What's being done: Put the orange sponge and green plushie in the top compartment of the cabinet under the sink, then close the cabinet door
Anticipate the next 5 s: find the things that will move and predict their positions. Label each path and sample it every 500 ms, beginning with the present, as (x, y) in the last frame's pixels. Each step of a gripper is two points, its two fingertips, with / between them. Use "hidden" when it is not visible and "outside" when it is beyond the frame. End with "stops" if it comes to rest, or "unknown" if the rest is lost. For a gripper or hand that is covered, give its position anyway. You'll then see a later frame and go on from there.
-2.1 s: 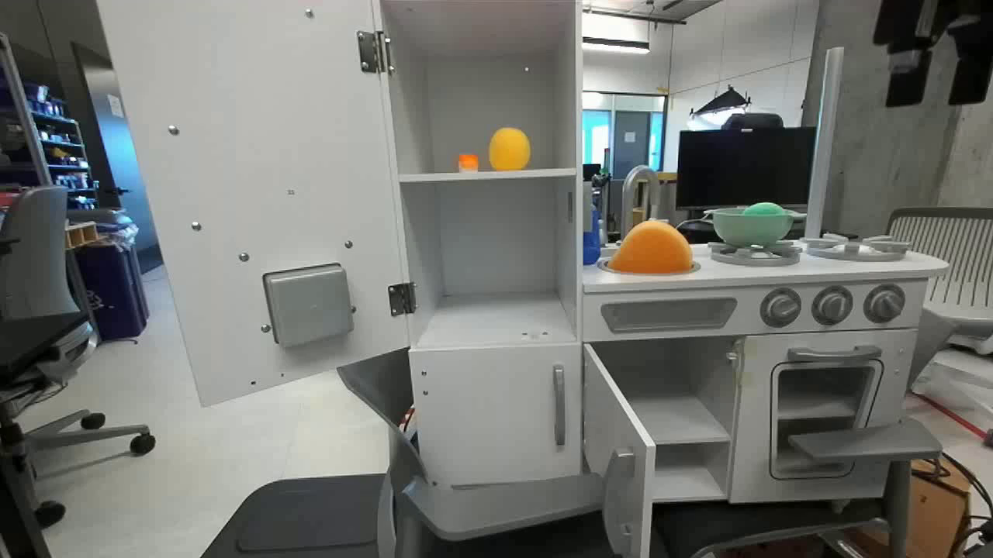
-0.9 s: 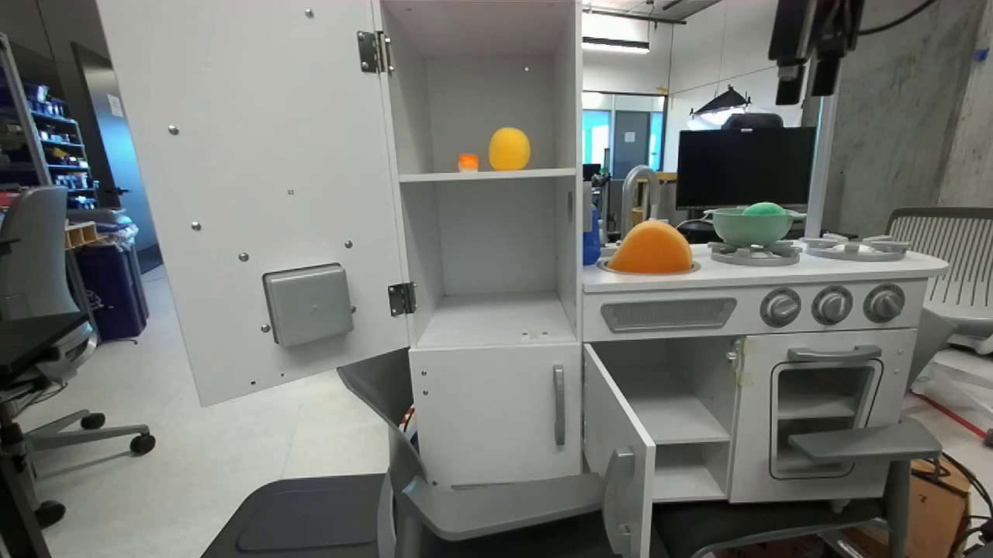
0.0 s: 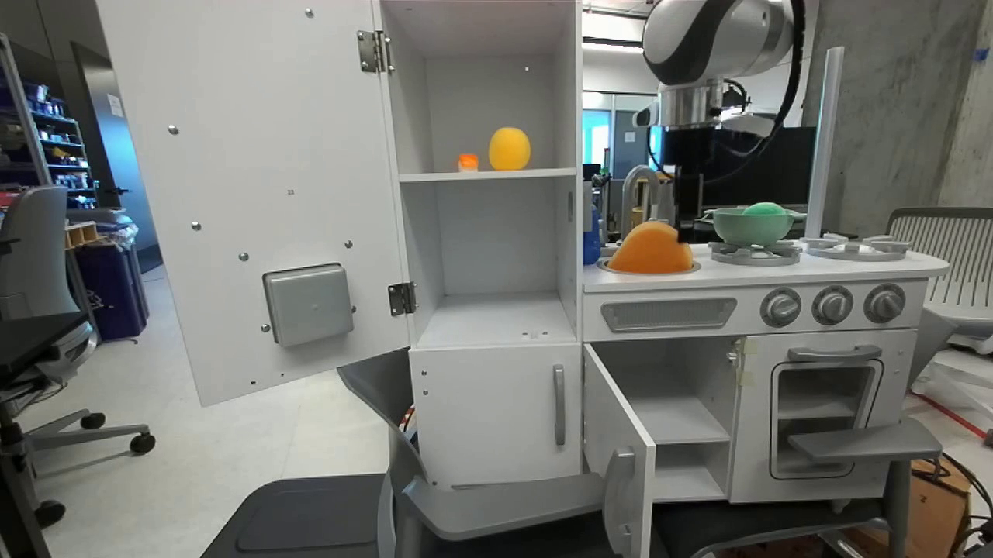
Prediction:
orange sponge: (652, 250) (647, 254) (643, 249) (645, 250) (645, 250) (658, 233) (686, 198) (735, 162) (828, 181) (866, 249) (825, 314)
gripper: (683, 227)/(686, 241) (668, 250)/(679, 263) (656, 232)/(663, 242) (654, 234)/(656, 240) (657, 236)/(645, 242) (658, 240)/(648, 244) (671, 215)/(669, 216) (744, 127)/(743, 127) (823, 139)/(826, 138) (889, 227)/(896, 228) (836, 300)/(841, 304)

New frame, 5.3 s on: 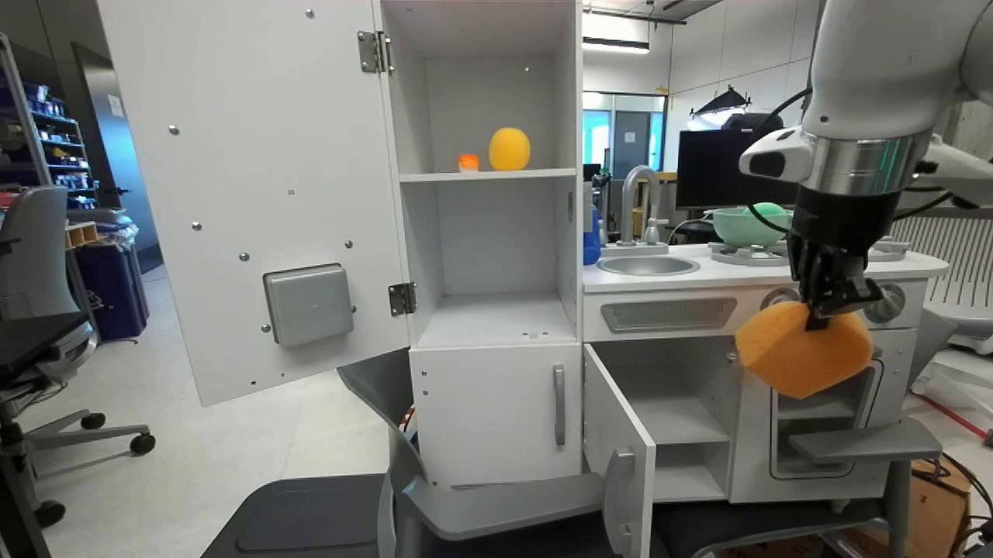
orange sponge: (802, 349) (737, 375) (692, 405) (677, 408) (668, 407) (663, 407) (659, 409) hidden hidden hidden hidden
gripper: (811, 319)/(815, 324) (743, 353)/(745, 359) (701, 389)/(702, 395) (680, 401)/(681, 406) (664, 386)/(665, 391) (660, 381)/(660, 392) (653, 368)/(653, 409) (640, 365)/(635, 420) (642, 361)/(633, 412) (645, 355)/(635, 404) (656, 377)/(655, 431)

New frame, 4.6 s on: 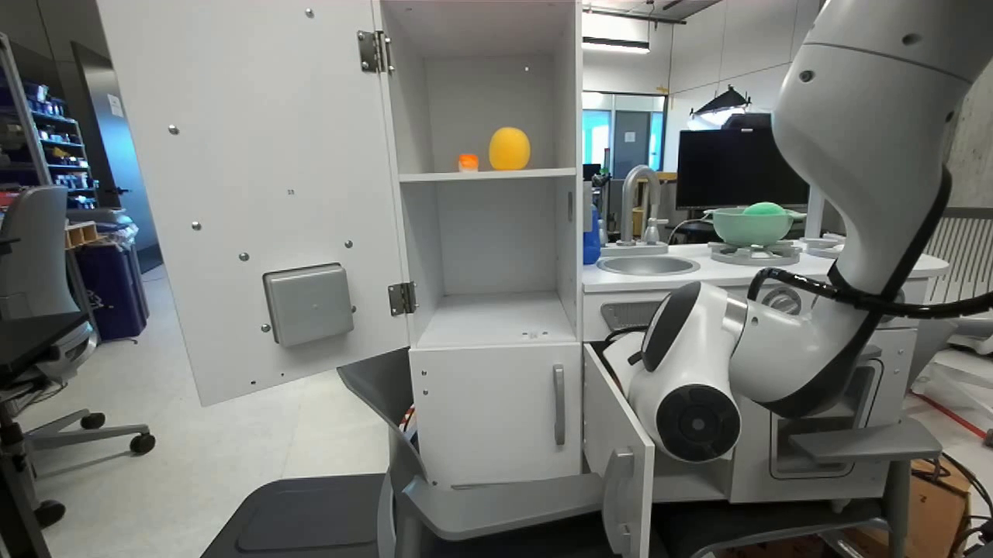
gripper: (645, 357)/(636, 407) (658, 379)/(657, 434) (661, 383)/(669, 442) (670, 332)/(688, 389) (686, 262)/(692, 306) (679, 186)/(662, 209) (725, 119)/(696, 135) (766, 153)/(736, 169) (774, 175)/(749, 190) (772, 193)/(753, 207) (775, 201)/(758, 214)

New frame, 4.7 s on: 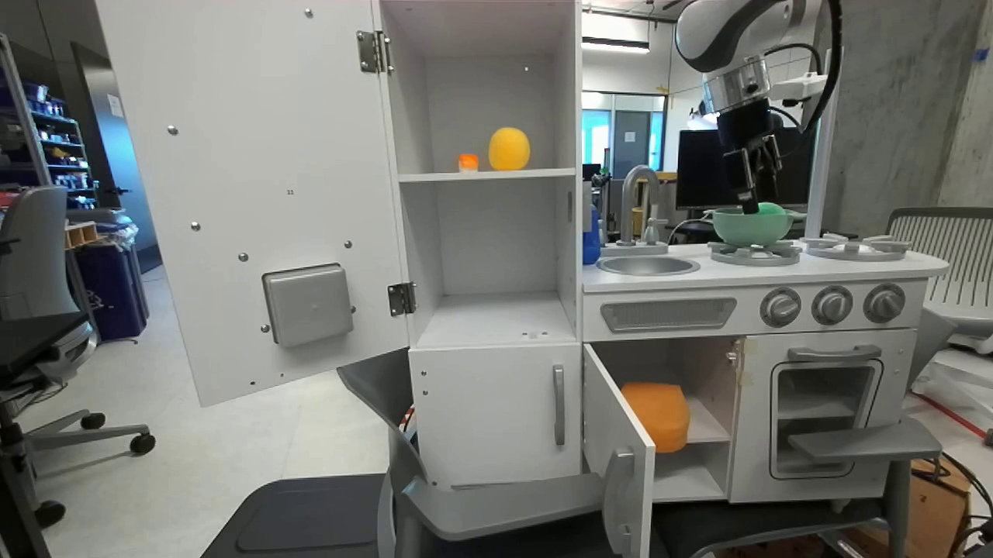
green plushie: (763, 217) (763, 217) (763, 217) (763, 217) (763, 218) (762, 219) (761, 216) (753, 186) (732, 140) (740, 129) (749, 126)
gripper: (772, 199)/(754, 213) (778, 202)/(762, 216) (778, 204)/(762, 217) (767, 200)/(752, 213) (761, 205)/(747, 218) (760, 208)/(747, 221) (756, 220)/(751, 226) (749, 189)/(746, 192) (728, 139)/(728, 141) (721, 131)/(725, 132) (747, 123)/(753, 124)

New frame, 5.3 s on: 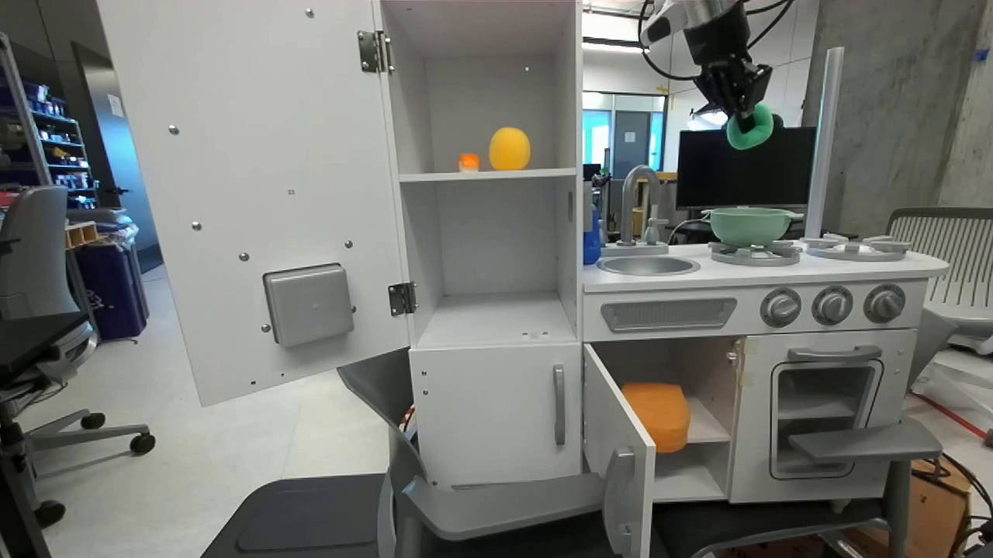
green plushie: (749, 127) (794, 149) (855, 185) (873, 304) (836, 311) (772, 325) (706, 405) (694, 406) (686, 399) (681, 397) hidden
gripper: (740, 128)/(748, 129) (780, 149)/(790, 149) (843, 176)/(858, 177) (854, 301)/(872, 308) (820, 294)/(832, 304) (754, 316)/(762, 326) (698, 399)/(704, 410) (686, 396)/(691, 405) (680, 390)/(684, 400) (673, 387)/(676, 397) (683, 391)/(685, 400)

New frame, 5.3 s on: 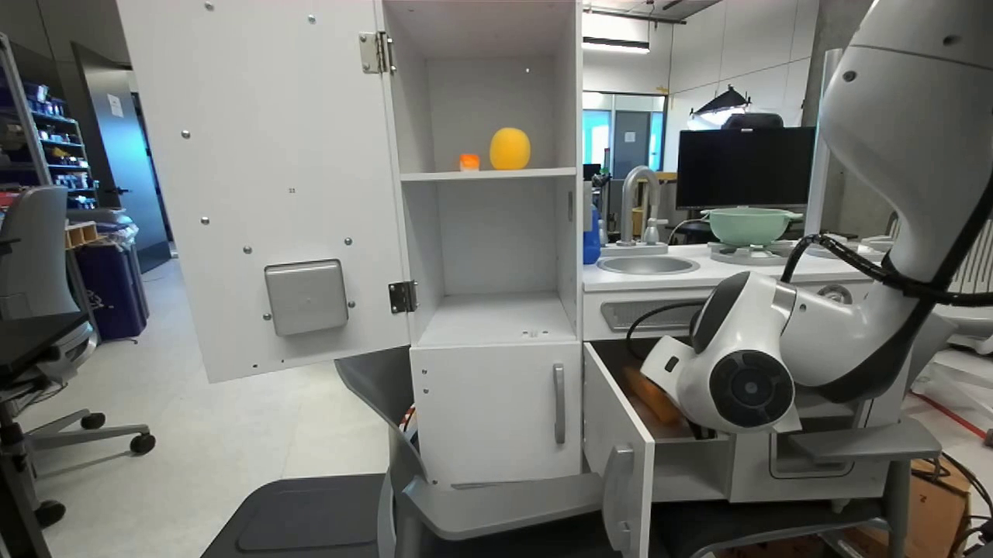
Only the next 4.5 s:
gripper: (683, 391)/(686, 401) (671, 379)/(679, 417) (675, 375)/(690, 427) (689, 379)/(715, 434) (693, 360)/(729, 418) (658, 288)/(697, 345) (584, 293)/(622, 361) (589, 366)/(627, 439) (594, 408)/(631, 480) (593, 429)/(627, 499)

